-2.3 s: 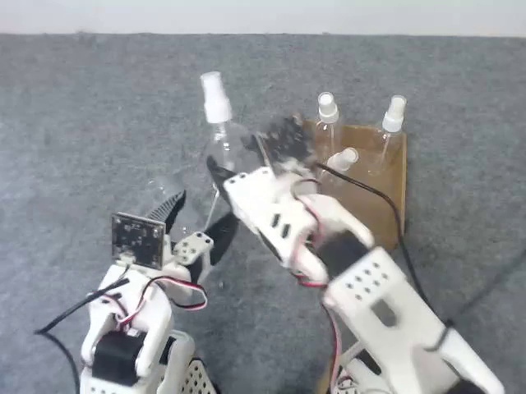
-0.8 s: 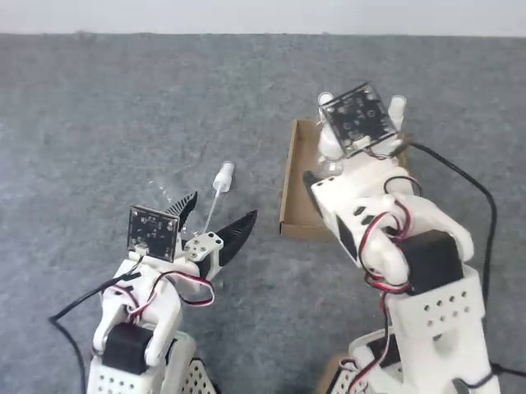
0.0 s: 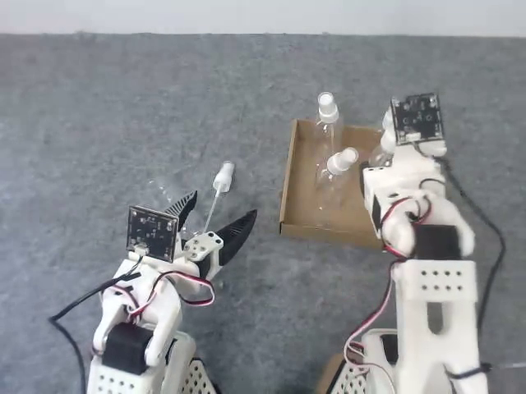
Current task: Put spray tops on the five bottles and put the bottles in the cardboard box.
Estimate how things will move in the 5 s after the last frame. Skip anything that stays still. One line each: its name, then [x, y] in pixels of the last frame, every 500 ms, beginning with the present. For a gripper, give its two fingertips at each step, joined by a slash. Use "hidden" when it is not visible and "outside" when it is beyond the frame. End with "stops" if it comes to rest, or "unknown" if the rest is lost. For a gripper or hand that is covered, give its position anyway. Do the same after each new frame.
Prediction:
clear spray bottle with white top: [382, 160] [381, 163] [380, 167] [379, 170] [380, 170] [382, 171] [389, 173] [395, 175] hidden hidden hidden
right gripper: [363, 163]/[399, 162] [362, 161]/[398, 161] [360, 160]/[396, 160] [358, 158]/[394, 159] [360, 159]/[396, 160] [362, 159]/[399, 160] [364, 158]/[403, 160] [366, 158]/[407, 160] [371, 150]/[416, 152] [366, 126]/[414, 126] [377, 154]/[424, 151]

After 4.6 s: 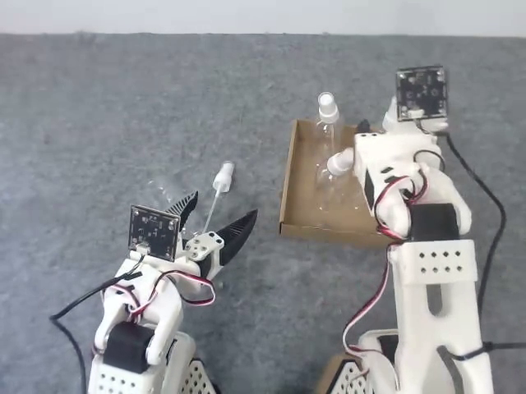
white spray top with tube: [215, 199] [215, 199] [215, 199] [215, 199] [212, 197] [210, 197] [246, 231] [252, 253] stops
left gripper: [198, 191]/[258, 209] [194, 185]/[248, 200] [189, 179]/[239, 190] [191, 175]/[232, 183] [209, 175]/[232, 182] [209, 173]/[223, 177] [245, 207]/[262, 213] [168, 172]/[222, 176] [123, 199]/[179, 190] [156, 212]/[199, 213] [167, 202]/[204, 206]
right gripper: [364, 121]/[413, 121] [380, 163]/[427, 159] [396, 205]/[440, 197] [405, 238]/[448, 228] [392, 238]/[433, 225] [390, 236]/[430, 223] [390, 236]/[430, 223] [390, 236]/[430, 223] [387, 238]/[427, 226] [387, 238]/[427, 226] [423, 240]/[465, 231]

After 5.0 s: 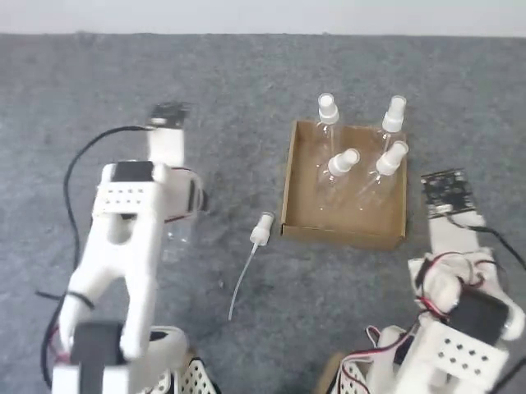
left gripper: [167, 202]/[204, 206] [288, 234]/[311, 257] [403, 259]/[415, 287] [429, 261]/[443, 291] [422, 238]/[442, 271] [390, 175]/[419, 201] [324, 171]/[359, 190] [251, 184]/[292, 197] [193, 195]/[238, 203] [193, 197]/[239, 205] [191, 205]/[236, 214]
right gripper: [423, 240]/[465, 231] [496, 218]/[524, 218] outside outside outside outside outside outside [430, 313]/[455, 284] [433, 305]/[460, 279] [446, 279]/[482, 267]

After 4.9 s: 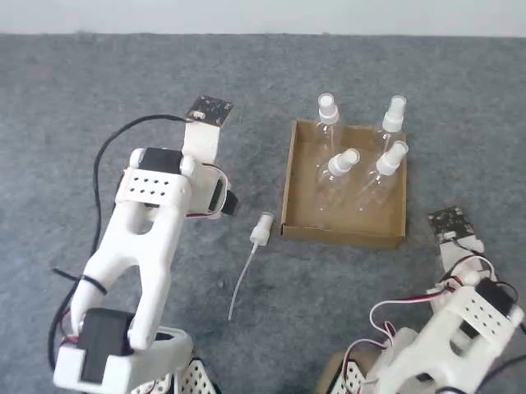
white spray top with tube: [252, 253] [252, 253] [252, 253] [244, 250] [219, 242] [201, 236] hidden hidden hidden hidden [120, 152]
left gripper: [192, 203]/[237, 212] [191, 213]/[234, 224] [218, 212]/[256, 227] [238, 215]/[263, 228] [226, 216]/[240, 223] [207, 214]/[222, 220] [203, 215]/[218, 221] [198, 216]/[214, 222] [183, 203]/[201, 208] [153, 169]/[174, 172] [122, 136]/[148, 135]
right gripper: [445, 284]/[479, 268] [453, 261]/[493, 259] [457, 249]/[497, 246] [460, 241]/[500, 238] [460, 241]/[498, 238] [459, 240]/[495, 235] [457, 238]/[491, 229] [455, 235]/[486, 222] [424, 233]/[454, 216] [350, 232]/[380, 212] [276, 231]/[306, 207]

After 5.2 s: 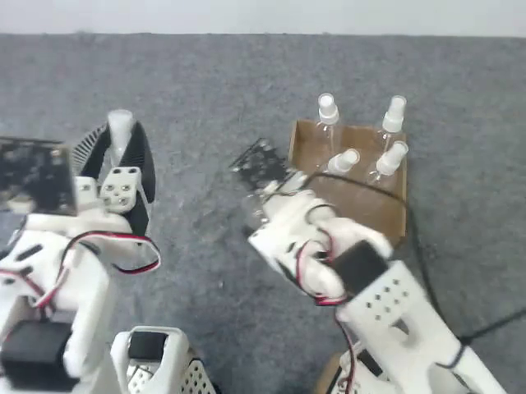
white spray top with tube: [120, 152] [143, 149] [167, 146] [185, 156] [201, 174] [223, 188] [235, 190] [237, 191] [234, 179] [236, 163] [244, 151]
clear plastic bottle: [268, 218] [253, 225] [238, 231] [236, 230] [244, 226] [250, 226] [250, 219] [250, 219] [247, 207] [247, 191] [250, 179]
left gripper: [110, 122]/[137, 121] [129, 114]/[153, 111] [147, 105]/[169, 101] [167, 119]/[187, 115] [187, 145]/[207, 143] [195, 156]/[219, 156] [156, 138]/[188, 139] [180, 144]/[210, 147] [164, 163]/[194, 165] [156, 173]/[191, 177] [171, 181]/[214, 191]
right gripper: [247, 231]/[276, 205] [228, 234]/[259, 208] [210, 237]/[241, 210] [204, 235]/[235, 206] [209, 230]/[237, 198] [217, 224]/[244, 195] [222, 213]/[253, 190] [222, 213]/[252, 190] [219, 200]/[250, 176] [218, 184]/[252, 161] [222, 170]/[258, 150]

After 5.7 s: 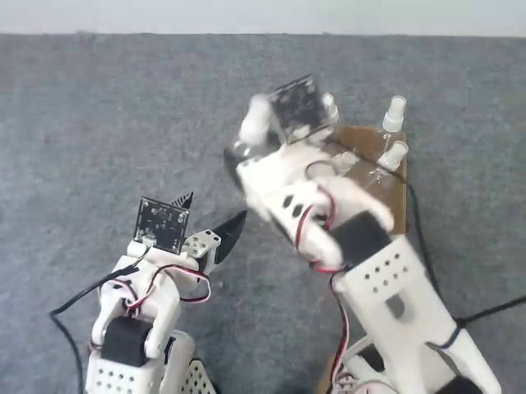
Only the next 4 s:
white spray top with tube: [254, 134] [301, 146] [349, 158] [358, 159] [358, 156] [358, 156] [356, 158] [357, 156] [360, 149]
clear plastic bottle: [254, 161] [299, 173] [344, 185] [353, 186] [354, 184] [354, 185] [354, 188] [355, 185] [358, 180]
right gripper: [227, 150]/[266, 135] [275, 163]/[313, 153] [322, 176]/[360, 171] [332, 175]/[370, 171] [332, 170]/[370, 167] [331, 169]/[370, 167] [331, 171]/[370, 169] [332, 169]/[371, 166] [334, 162]/[379, 159]

